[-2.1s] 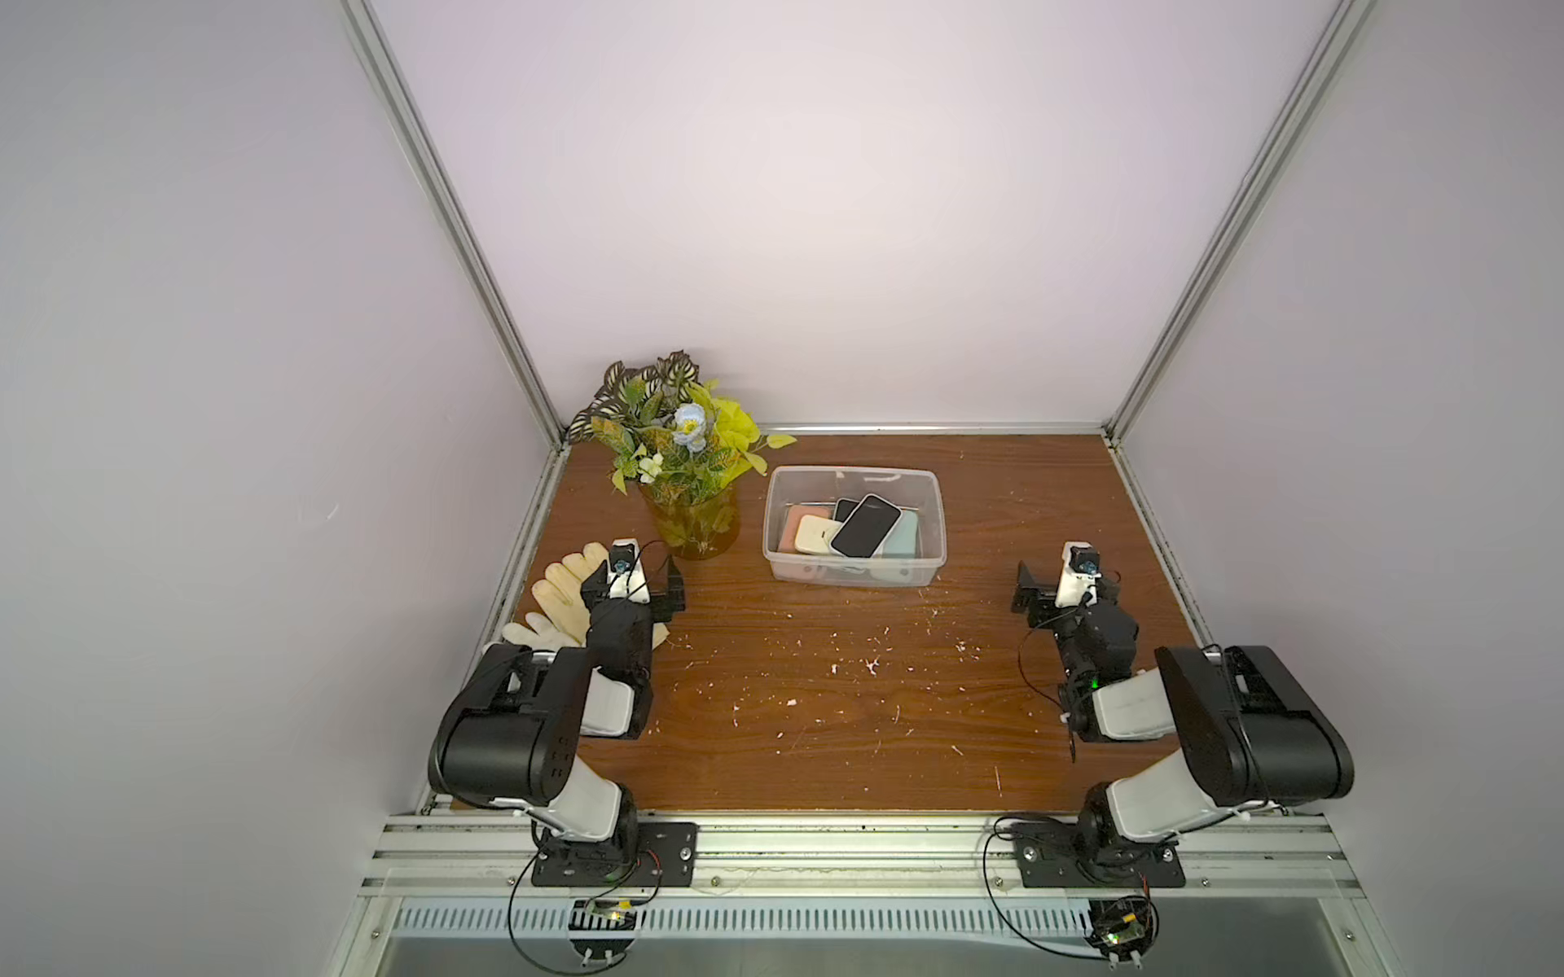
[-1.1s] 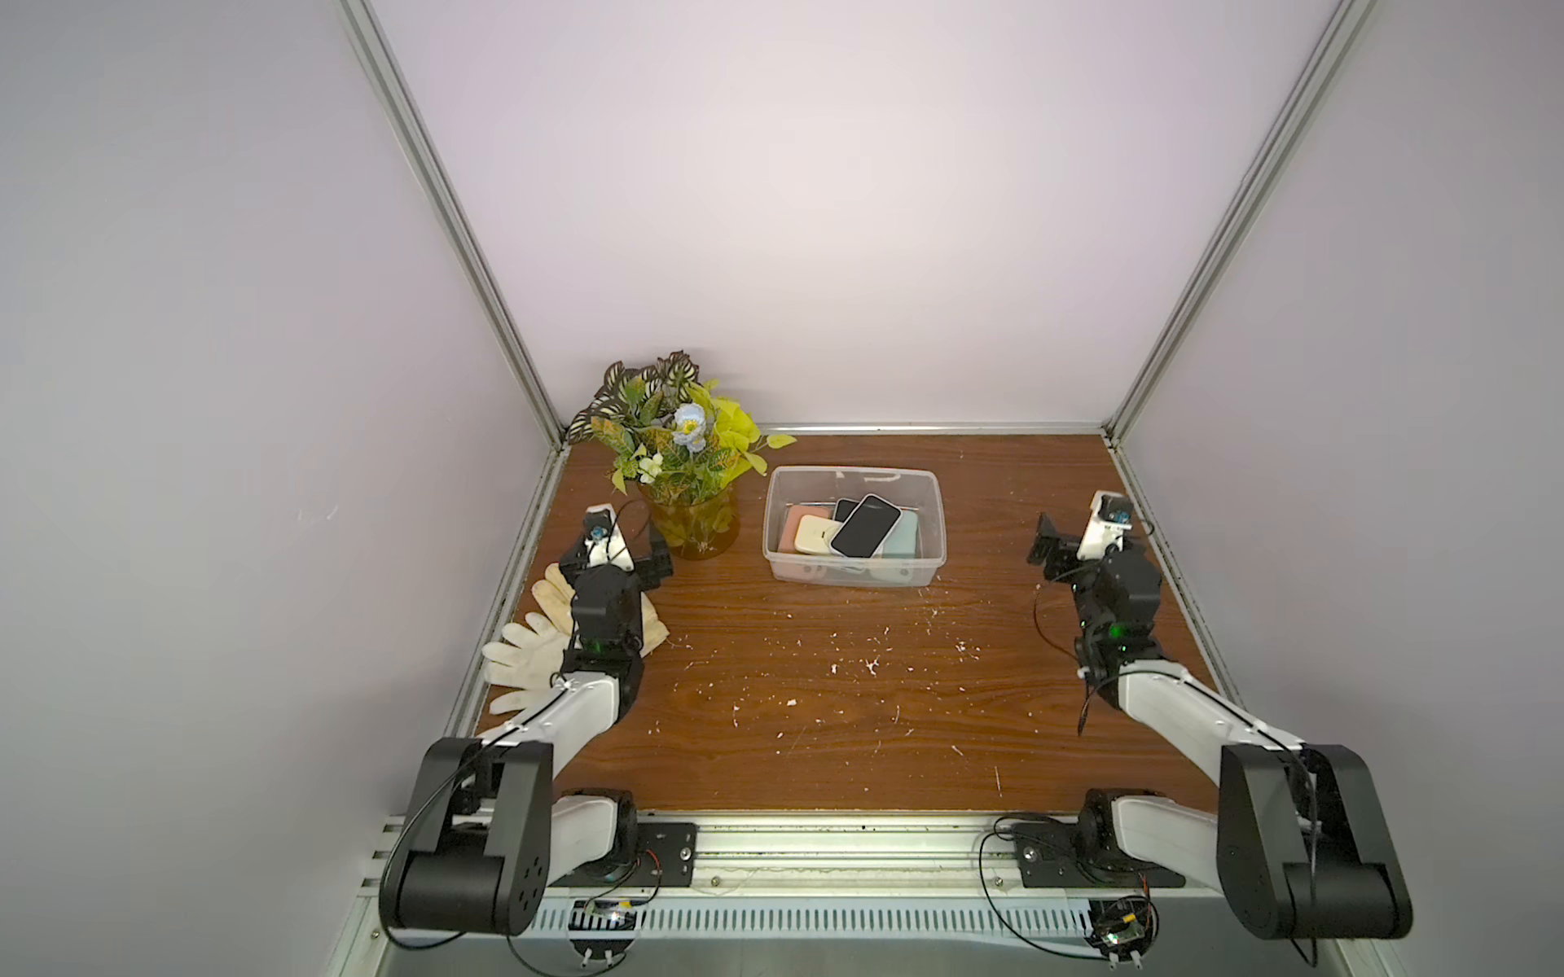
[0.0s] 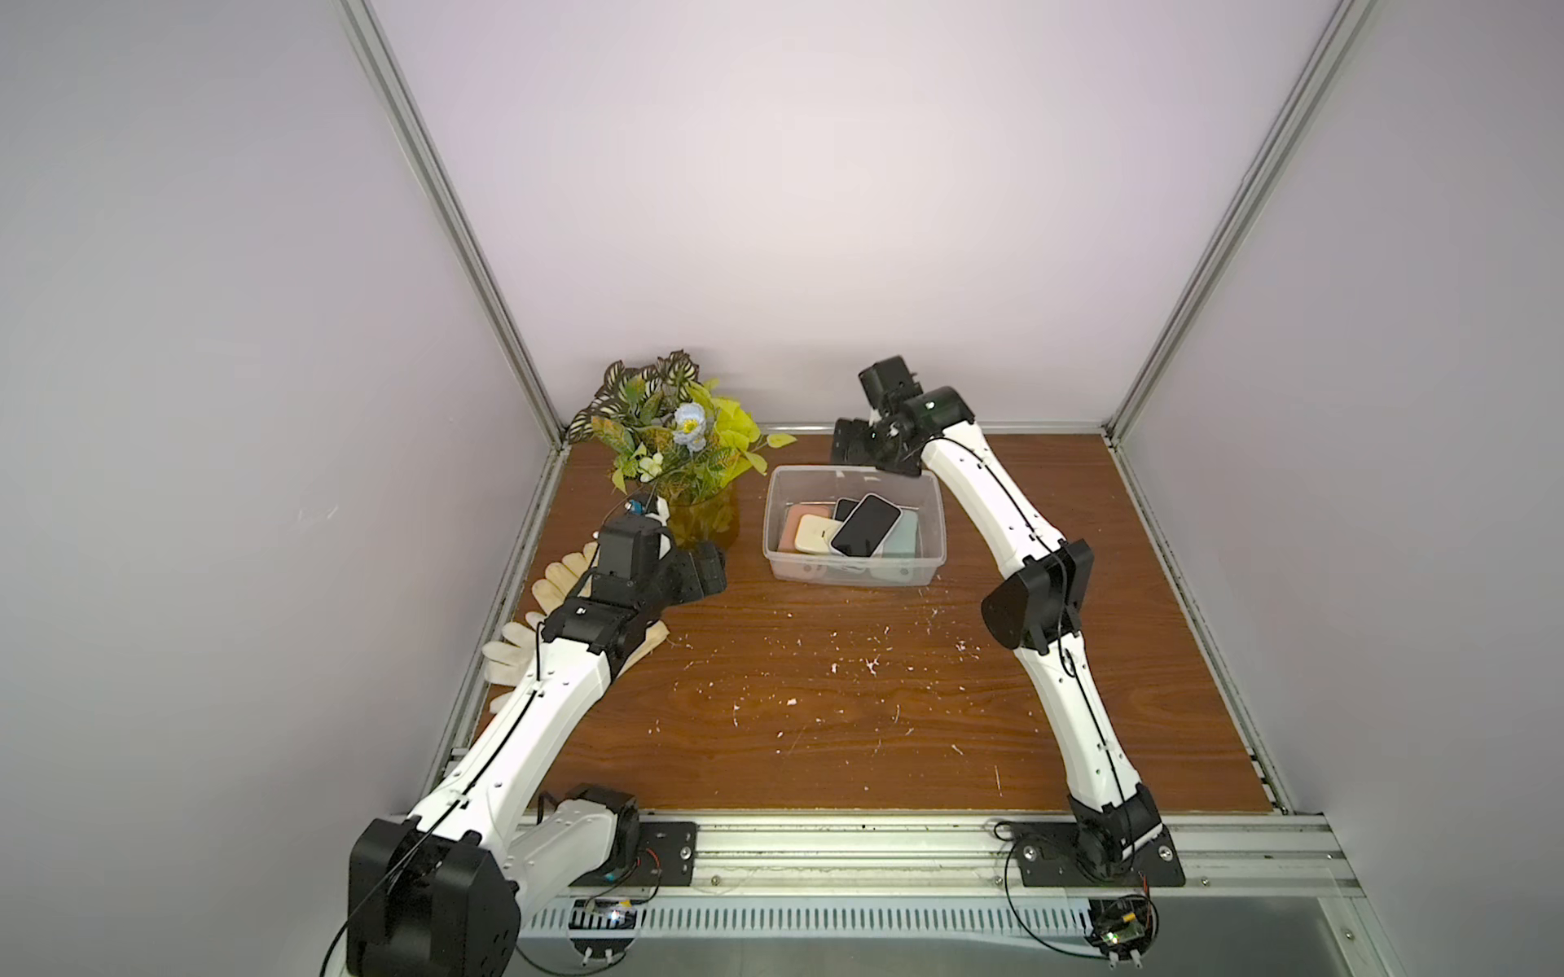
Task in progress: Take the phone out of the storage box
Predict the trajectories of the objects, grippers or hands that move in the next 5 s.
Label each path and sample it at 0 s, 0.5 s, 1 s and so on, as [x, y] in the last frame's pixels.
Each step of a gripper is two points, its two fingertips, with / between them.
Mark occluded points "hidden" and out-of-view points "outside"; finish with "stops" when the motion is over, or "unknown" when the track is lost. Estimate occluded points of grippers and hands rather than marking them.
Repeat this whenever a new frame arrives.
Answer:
black phone with pale rim: [865, 525] [865, 525] [865, 525] [865, 525] [865, 526] [864, 528] [868, 524] [885, 513] [904, 522] [921, 589] [934, 639]
robot's left gripper: [664, 568]/[722, 555] [672, 572]/[730, 560] [669, 578]/[726, 566] [670, 580]/[728, 570] [671, 581]/[729, 572] [671, 585]/[729, 575] [671, 583]/[728, 573] [701, 579]/[753, 568] [732, 572]/[781, 564] [761, 597]/[815, 590] [760, 610]/[816, 606]
robot's right gripper: [834, 452]/[888, 462] [834, 502]/[888, 518] [839, 505]/[886, 530] [847, 507]/[893, 532] [847, 507]/[892, 528] [841, 519]/[886, 532] [844, 520]/[885, 530] [846, 485]/[890, 491] [873, 499]/[924, 498] [935, 641]/[987, 643] [919, 652]/[966, 654]

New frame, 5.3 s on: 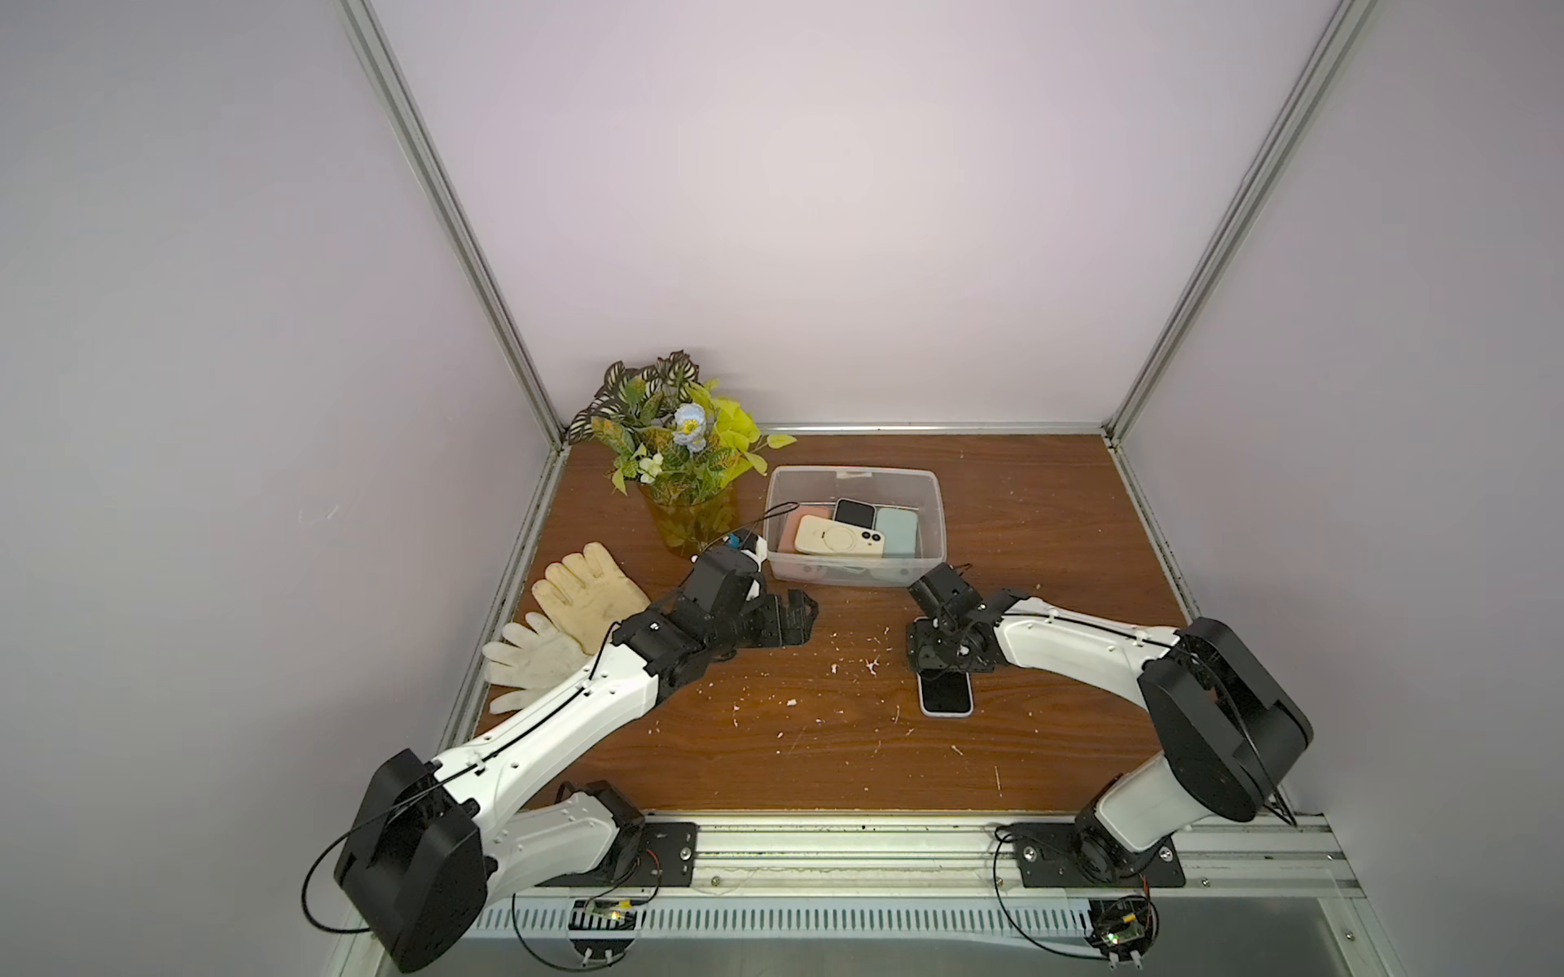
robot's left gripper: [759, 611]/[815, 608] [757, 613]/[813, 610] [746, 579]/[803, 575] [725, 558]/[787, 557] [712, 576]/[773, 575] [722, 584]/[782, 583] [730, 586]/[789, 584] [730, 595]/[789, 593] [727, 604]/[785, 601] [726, 607]/[784, 604] [723, 586]/[777, 575]
robot's right gripper: [913, 653]/[960, 654] [911, 651]/[970, 651] [895, 548]/[957, 552] [817, 546]/[863, 525] [803, 548]/[834, 512] [809, 521]/[842, 500] [846, 514]/[882, 506] [828, 523]/[863, 496] [814, 549]/[845, 517] [818, 550]/[843, 524] [826, 543]/[854, 515]

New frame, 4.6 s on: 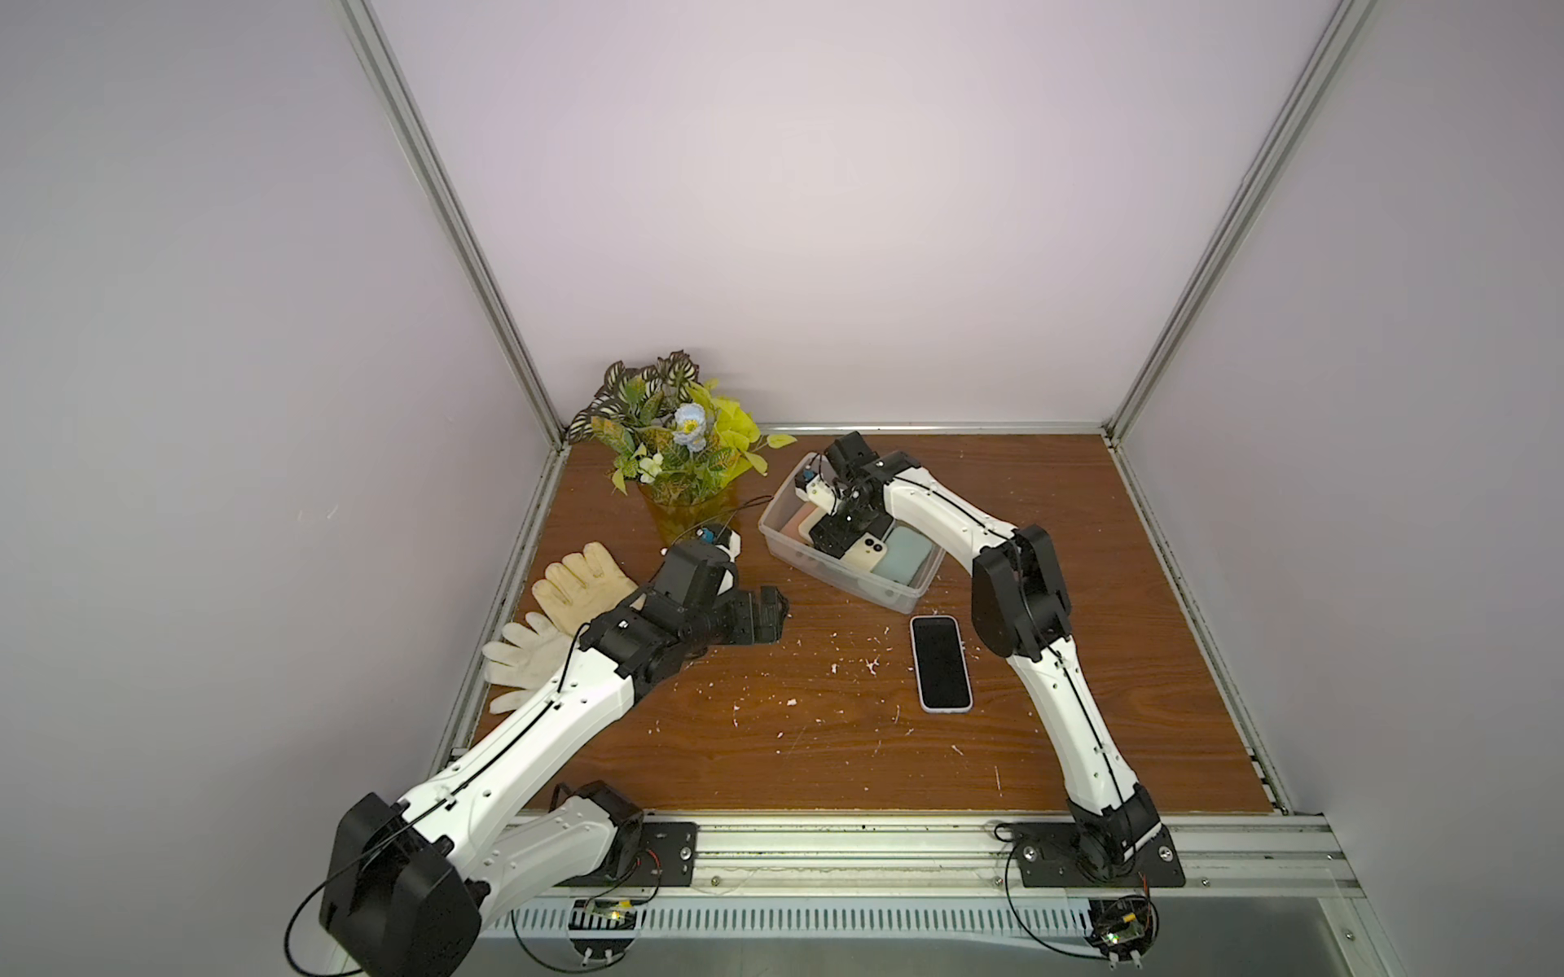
cream-backed phone: [845, 542] [855, 532] [850, 506] [843, 579] [848, 581] [843, 579] hidden [880, 699] [875, 711] [879, 694] [880, 685]
robot's left gripper: [727, 607]/[785, 604] [716, 570]/[766, 553] [761, 516]/[793, 498] [812, 547]/[829, 539] [830, 572]/[832, 572] [813, 571]/[818, 570] [862, 681]/[868, 687] [878, 709]/[881, 715] [879, 734]/[879, 739] [881, 715]/[881, 721] [869, 678]/[884, 730]
robot's right gripper: [818, 550]/[844, 524] [830, 533]/[858, 504] [831, 519]/[860, 479] [831, 590]/[853, 544] [831, 602]/[854, 554] [865, 584]/[906, 530] [936, 539]/[996, 511] [949, 540]/[1010, 516] [943, 542]/[1001, 520] [940, 557]/[997, 536] [924, 559]/[978, 537]

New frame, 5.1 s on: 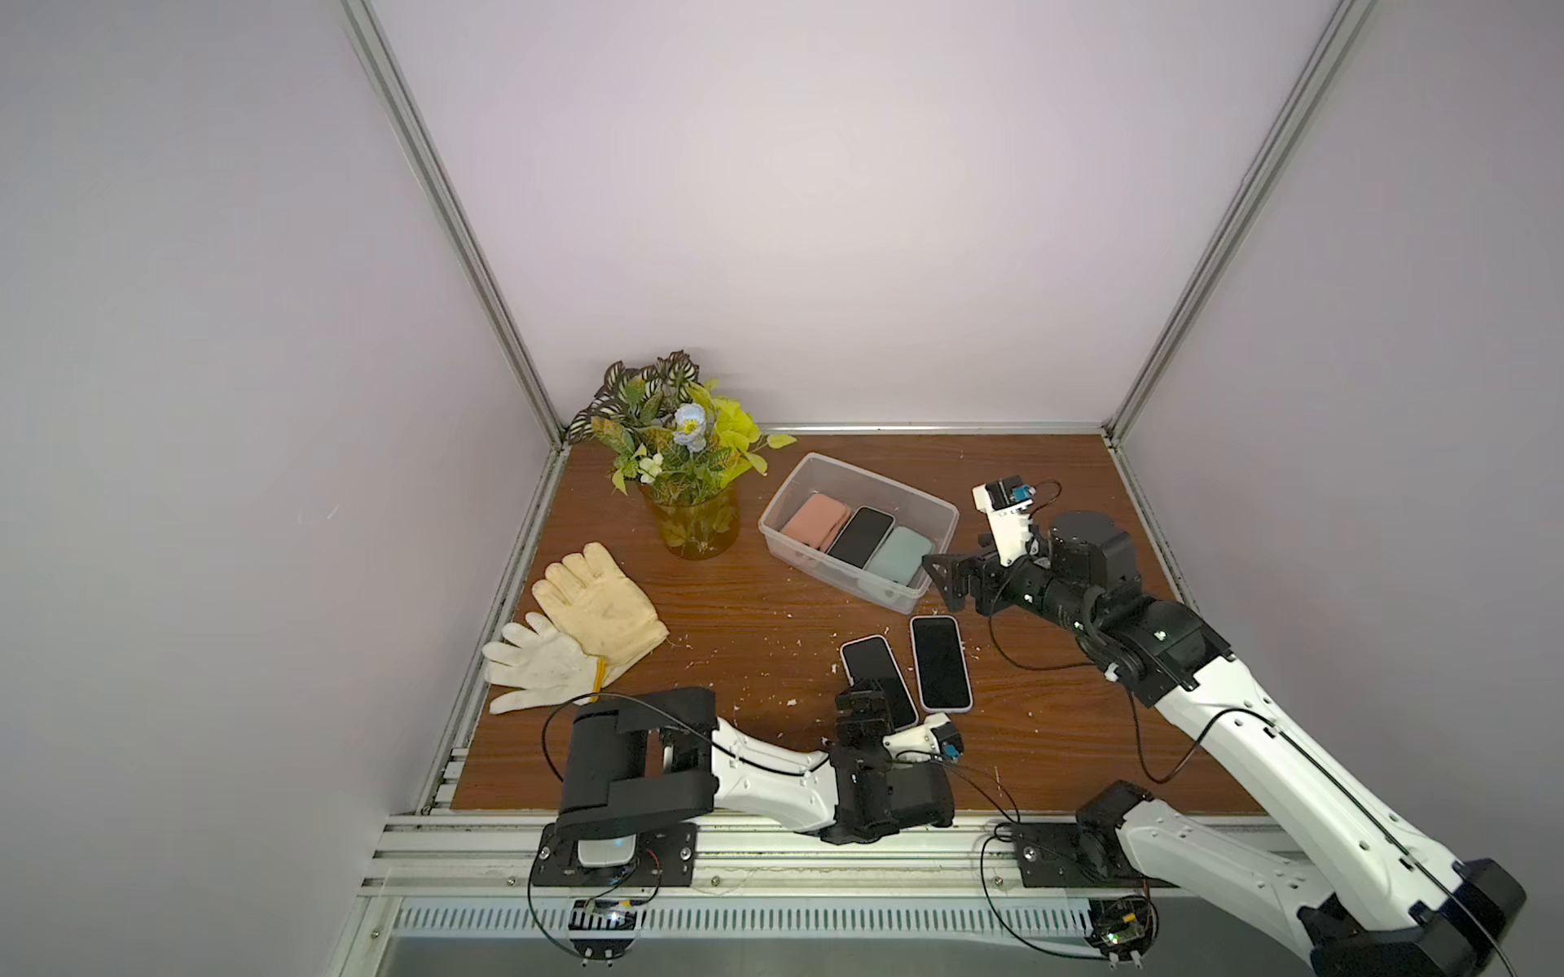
clear plastic storage box: [858, 530] [858, 530] [858, 530] [858, 530] [858, 530] [858, 530] [858, 530] [860, 532] [869, 538] [881, 547] [884, 549]
robot's left gripper: [870, 680]/[885, 733] [837, 701]/[868, 762] [741, 626]/[805, 631] [739, 614]/[800, 609] [724, 605]/[783, 598] [723, 605]/[782, 599] [720, 608]/[780, 601] [723, 586]/[783, 582] [767, 513]/[825, 525] [805, 518]/[856, 538] [795, 521]/[840, 538]
robot's right gripper: [922, 560]/[976, 539] [914, 565]/[965, 543] [876, 510]/[927, 501] [840, 522]/[891, 529] [846, 549]/[892, 573] [836, 541]/[867, 571] [847, 547]/[861, 564] [850, 496]/[884, 515] [882, 577]/[924, 588] [881, 561]/[924, 573] [861, 537]/[901, 549]

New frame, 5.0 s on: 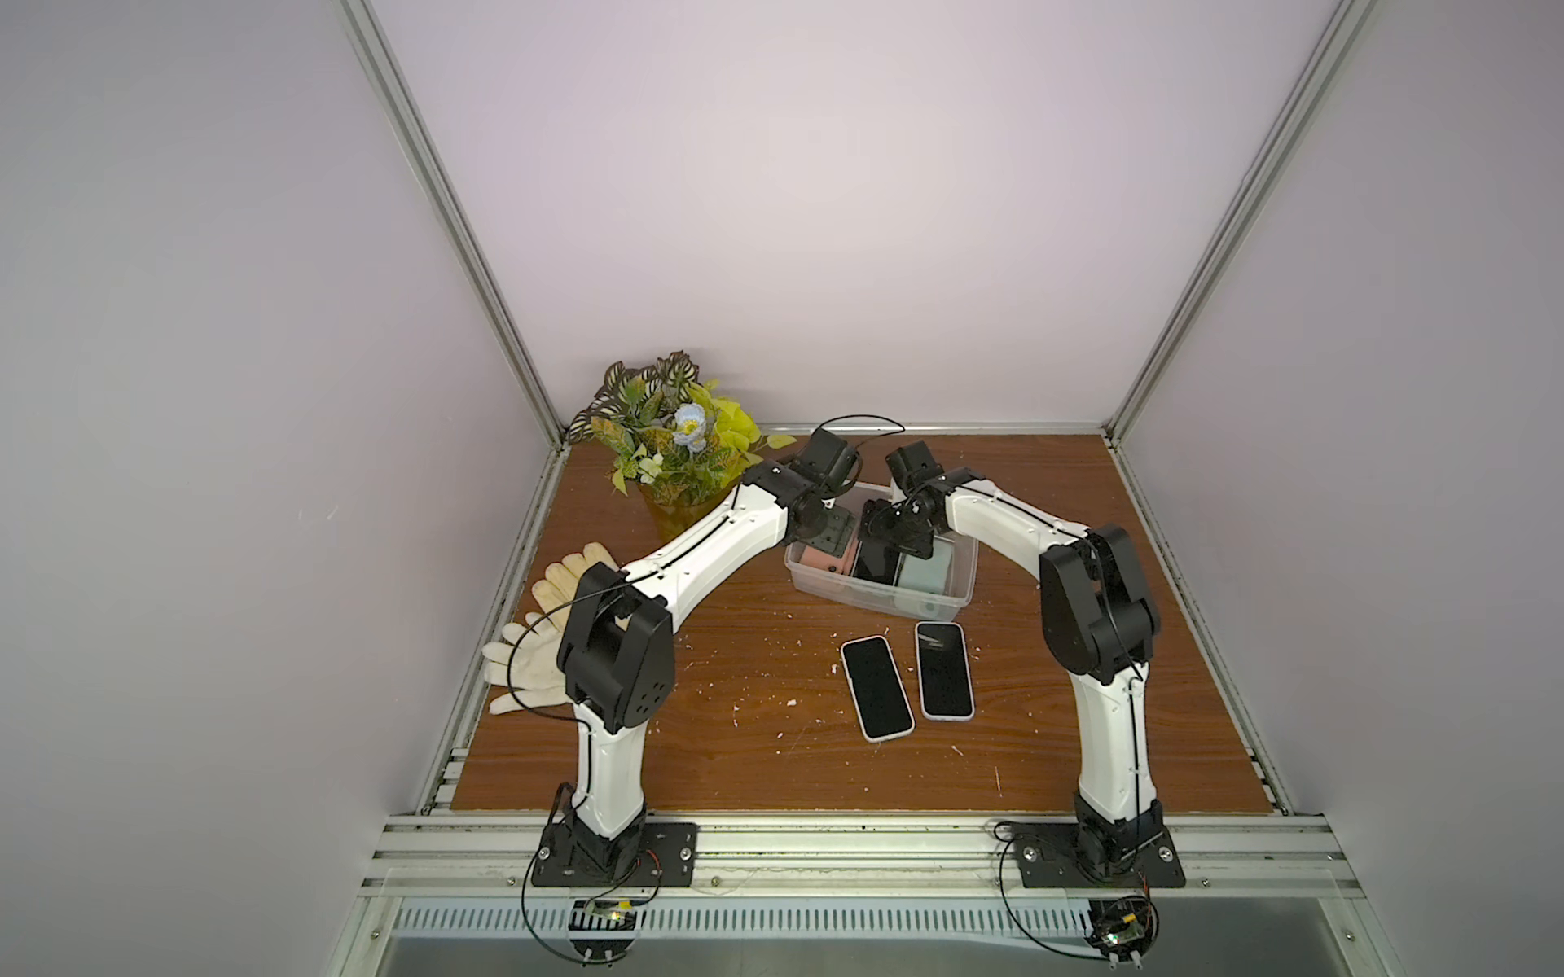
black phone: [880, 554] [880, 554] [879, 554] [873, 554] [865, 555] [863, 557] [885, 563] [895, 559] [903, 541] [909, 501] [915, 491]
robot's left gripper: [792, 518]/[838, 535] [771, 541]/[814, 560] [786, 549]/[803, 557] [789, 552]/[792, 553] [782, 556]/[785, 557] [782, 556]/[785, 557] [787, 555]/[789, 556] [789, 552]/[816, 559] [823, 509]/[859, 510] [852, 565]/[878, 559] [876, 534]/[896, 526]
robot's right gripper: [860, 535]/[900, 546] [869, 537]/[910, 548] [862, 536]/[903, 547] [852, 537]/[890, 550] [840, 533]/[861, 547] [823, 568]/[841, 577] [852, 572]/[869, 583] [865, 563]/[880, 575] [872, 529]/[884, 544] [875, 481]/[884, 497] [884, 480]/[890, 497]

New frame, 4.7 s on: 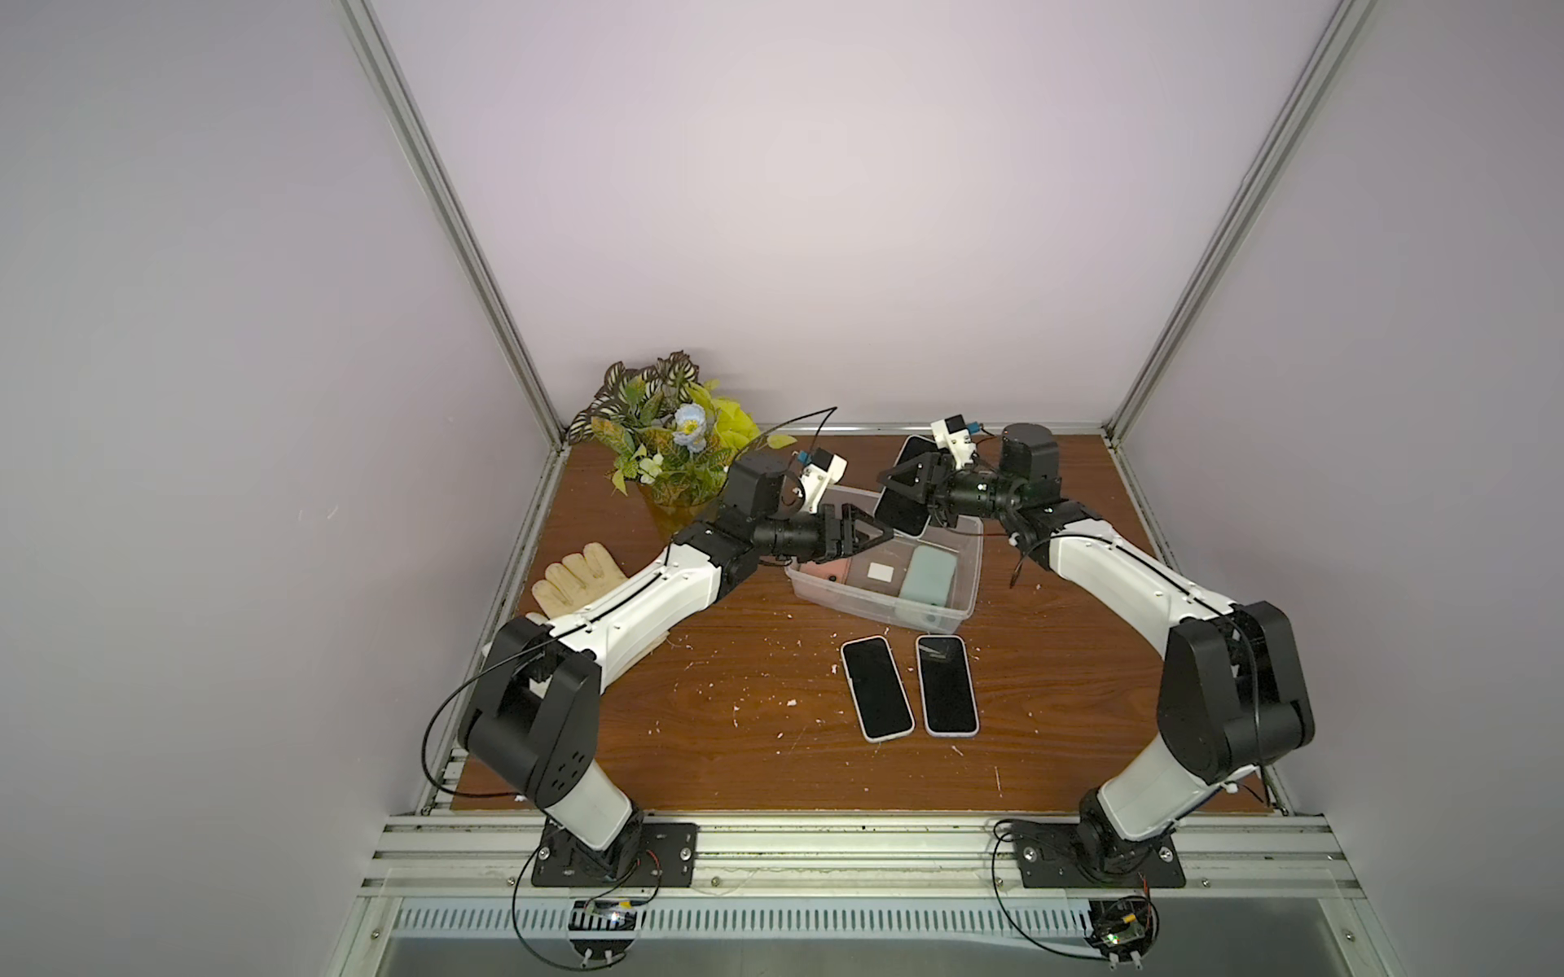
black phone: [911, 486] [917, 494] [921, 501] [899, 537] [805, 636] [792, 666] [801, 678] [810, 689] stops
robot's left gripper: [867, 540]/[889, 533] [883, 525]/[900, 517] [905, 524]/[906, 523] [882, 560]/[884, 559] [781, 663]/[784, 662] [764, 717]/[767, 715] [798, 706]/[801, 703] [766, 725]/[800, 707] [755, 595]/[801, 584] [779, 565]/[804, 565] [790, 562]/[794, 562]
robot's right gripper: [879, 476]/[886, 493] [885, 488]/[891, 506] [888, 491]/[894, 508] [924, 463]/[936, 493] [939, 451]/[953, 480] [901, 506]/[932, 522] [876, 542]/[922, 552] [830, 565]/[870, 577] [819, 553]/[852, 570] [818, 557]/[848, 574] [823, 562]/[841, 578]

